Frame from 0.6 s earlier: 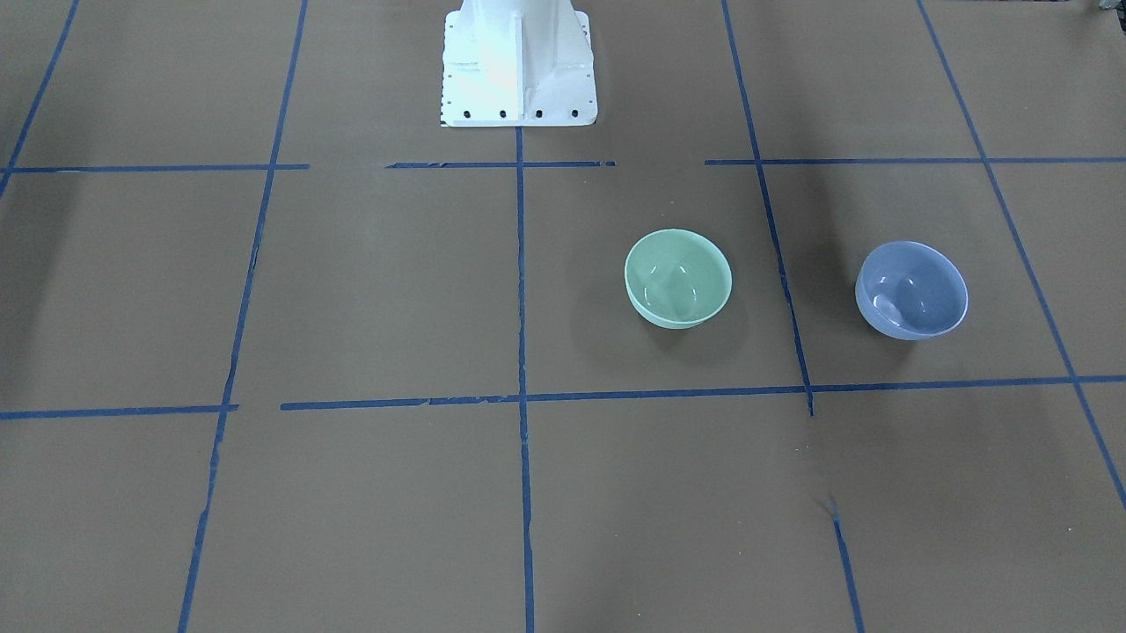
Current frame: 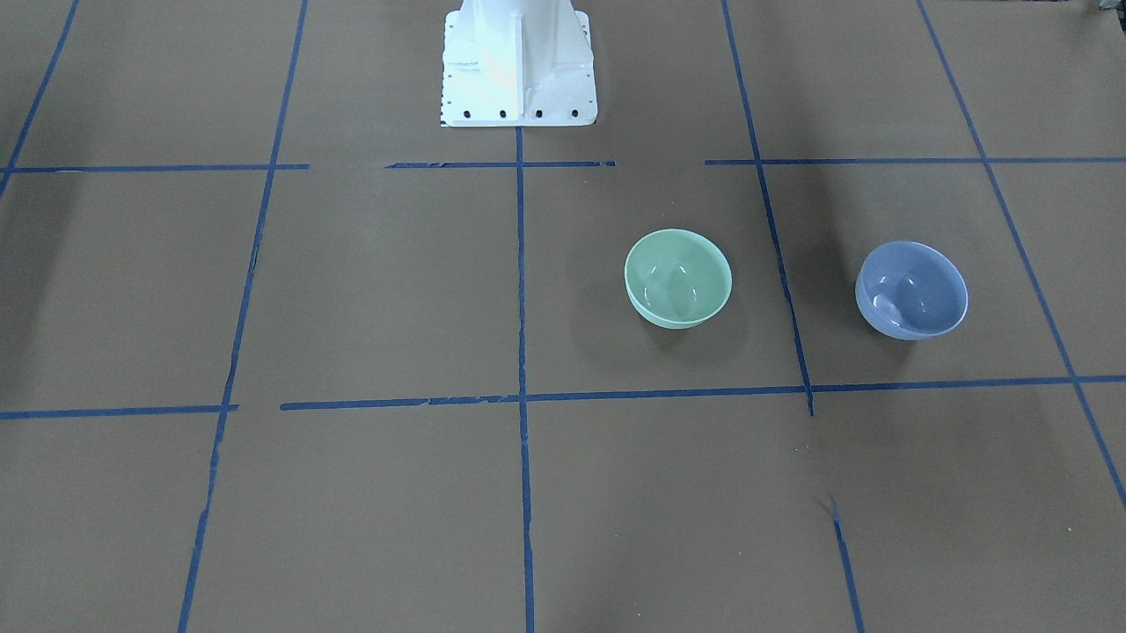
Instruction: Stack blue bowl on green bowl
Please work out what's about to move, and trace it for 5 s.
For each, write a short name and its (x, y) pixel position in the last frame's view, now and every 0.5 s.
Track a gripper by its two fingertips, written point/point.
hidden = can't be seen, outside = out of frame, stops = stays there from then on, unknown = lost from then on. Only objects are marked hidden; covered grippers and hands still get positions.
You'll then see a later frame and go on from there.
blue bowl: (911, 290) (911, 290) (911, 290) (911, 290) (919, 280) (933, 262) (917, 245) (824, 229) (751, 233) (699, 251) (687, 262)
robot's left gripper: outside outside/(1120, 231) (1035, 264)/(975, 260) (979, 277)/(925, 275) (950, 282)/(930, 281) (954, 275)/(950, 275) (1011, 240)/(1007, 240) (923, 215)/(920, 215) (770, 232)/(767, 233) (741, 247)/(739, 247) (737, 250)/(729, 250)

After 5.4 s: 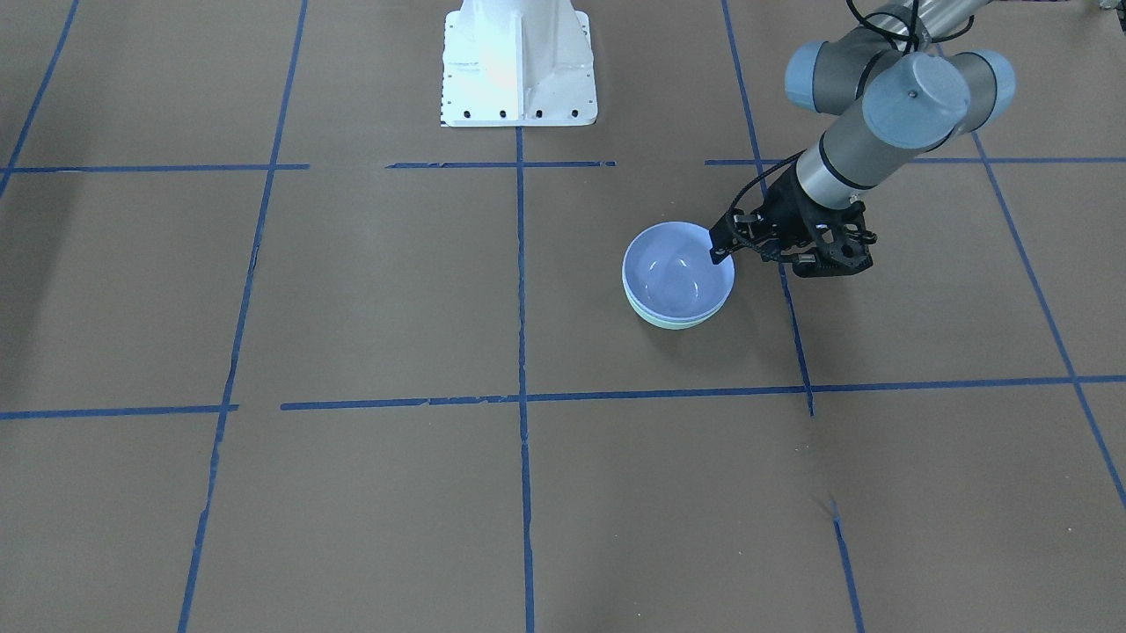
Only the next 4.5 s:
robot's left gripper: (759, 255)/(716, 256) (789, 258)/(732, 254) (923, 291)/(857, 275) outside/(1051, 274) outside outside outside stops

